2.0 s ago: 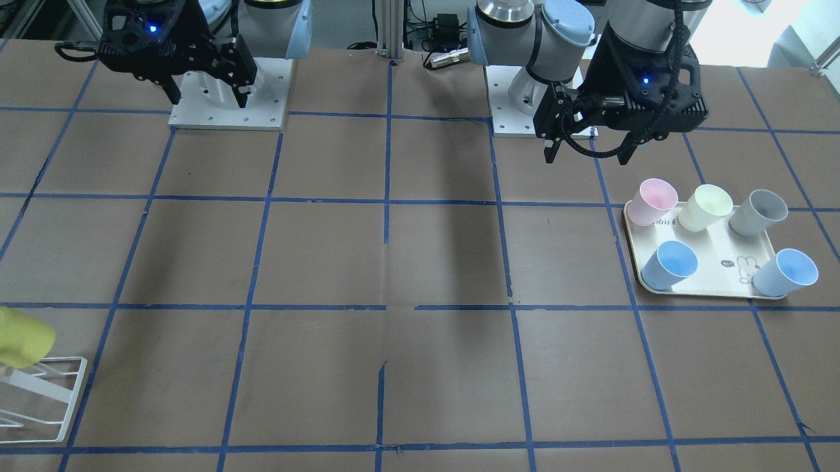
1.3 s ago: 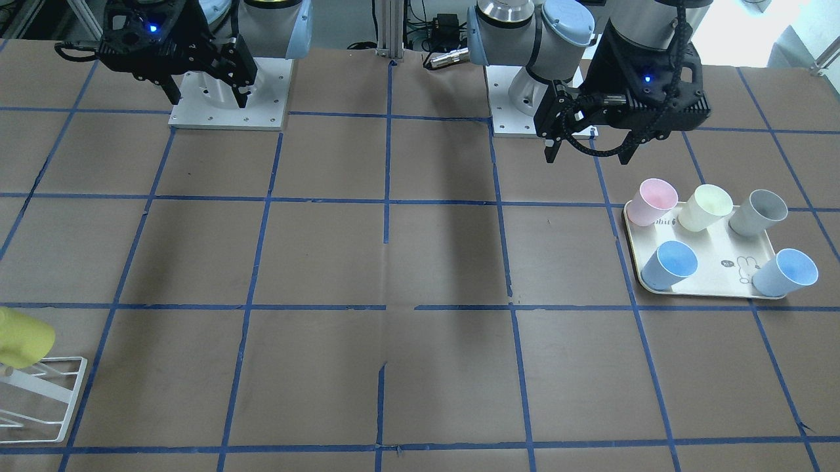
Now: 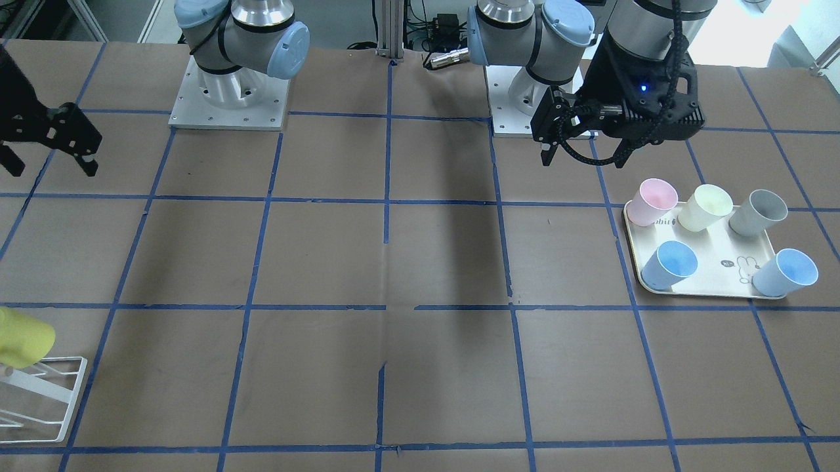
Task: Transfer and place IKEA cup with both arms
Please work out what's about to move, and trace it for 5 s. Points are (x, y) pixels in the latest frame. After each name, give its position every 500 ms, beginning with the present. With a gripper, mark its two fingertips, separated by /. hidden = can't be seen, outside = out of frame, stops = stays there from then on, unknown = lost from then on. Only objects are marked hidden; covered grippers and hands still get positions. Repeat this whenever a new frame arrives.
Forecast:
yellow cup: (20, 337) (20, 337) (20, 337) (20, 337) (21, 337) (22, 338) (22, 338) (16, 335) (8, 317) (9, 282) (129, 252)
robot's left gripper: (613, 164)/(547, 162) (612, 169)/(547, 167) (613, 169)/(547, 167) (613, 170)/(547, 168) (613, 170)/(547, 168) (613, 170)/(548, 169) (613, 170)/(548, 169) (614, 170)/(548, 168) (614, 170)/(548, 168) (603, 166)/(537, 161) (588, 158)/(529, 143)
robot's right gripper: (94, 171)/(26, 171) (34, 226)/outside (21, 283)/outside (28, 310)/outside (37, 319)/outside (41, 321)/outside (39, 323)/outside (31, 322)/outside (7, 303)/outside outside (98, 231)/(47, 236)

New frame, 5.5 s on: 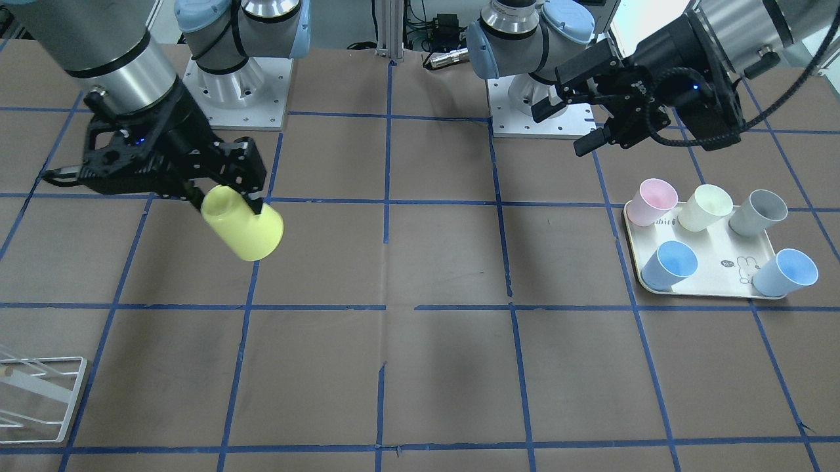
yellow cup: (241, 223) (349, 168) (429, 129) (434, 131) (439, 133) (443, 134) (444, 134) (446, 135) (449, 124) (466, 132) (499, 145)
robot's left gripper: (571, 150)/(534, 118) (536, 167)/(523, 133) (508, 177)/(512, 147) (485, 173)/(492, 142) (457, 161)/(460, 126) (453, 163)/(457, 129) (449, 157)/(452, 134) (447, 144)/(448, 140) (451, 138)/(451, 135) (454, 136)/(454, 134) (502, 154)/(502, 153)
robot's right gripper: (264, 206)/(221, 209) (384, 142)/(353, 158) (417, 111)/(403, 130) (412, 132)/(405, 145) (421, 131)/(413, 142) (431, 125)/(423, 136) (431, 132)/(424, 140) (431, 132)/(424, 139) (423, 136)/(415, 142) (368, 158)/(371, 160) (277, 206)/(281, 200)

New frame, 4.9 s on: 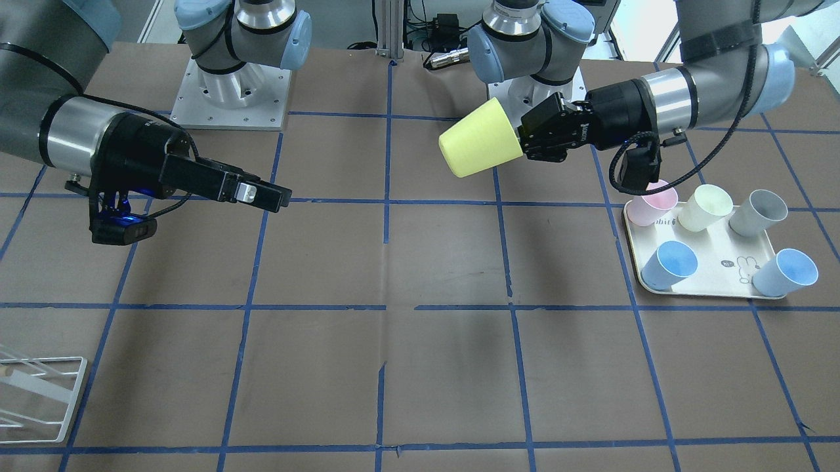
yellow cup: (480, 139) (567, 169) (654, 198) (716, 220) (746, 243) (747, 261) (734, 266) (728, 268) stops
robot's left gripper: (487, 148)/(487, 147) (571, 182)/(570, 181) (676, 204)/(675, 203) (752, 224)/(750, 224) (776, 249)/(774, 249) (765, 269)/(763, 269) (752, 271)/(751, 271) (746, 271)/(745, 271) (744, 272)/(742, 272) (746, 274)/(738, 272) (770, 278)/(736, 266)
robot's right gripper: (283, 201)/(293, 196) (258, 201)/(243, 190) (242, 187)/(207, 170) (233, 160)/(180, 145) (231, 148)/(171, 141) (230, 141)/(170, 135) (229, 138)/(168, 131) (229, 137)/(168, 131) (230, 134)/(169, 128) stops

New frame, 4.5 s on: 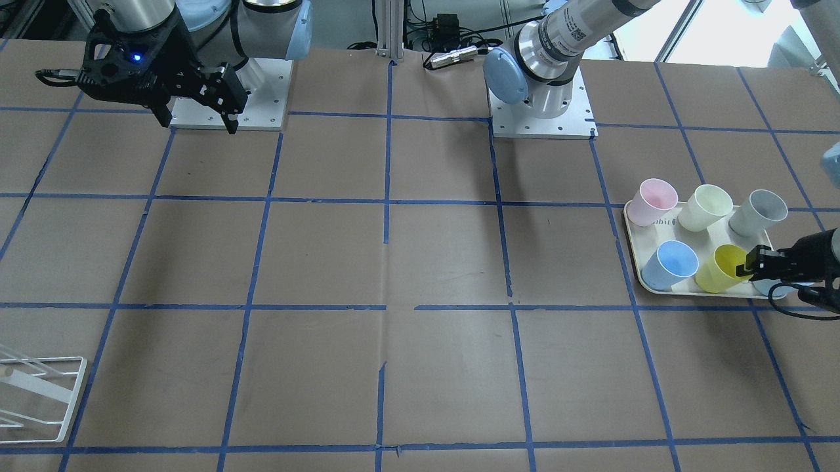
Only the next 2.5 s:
robot's left gripper: (745, 274)/(740, 272) (768, 278)/(735, 266) (780, 271)/(739, 259) (714, 248)/(653, 241) (639, 180)/(574, 177) (607, 150)/(542, 151)

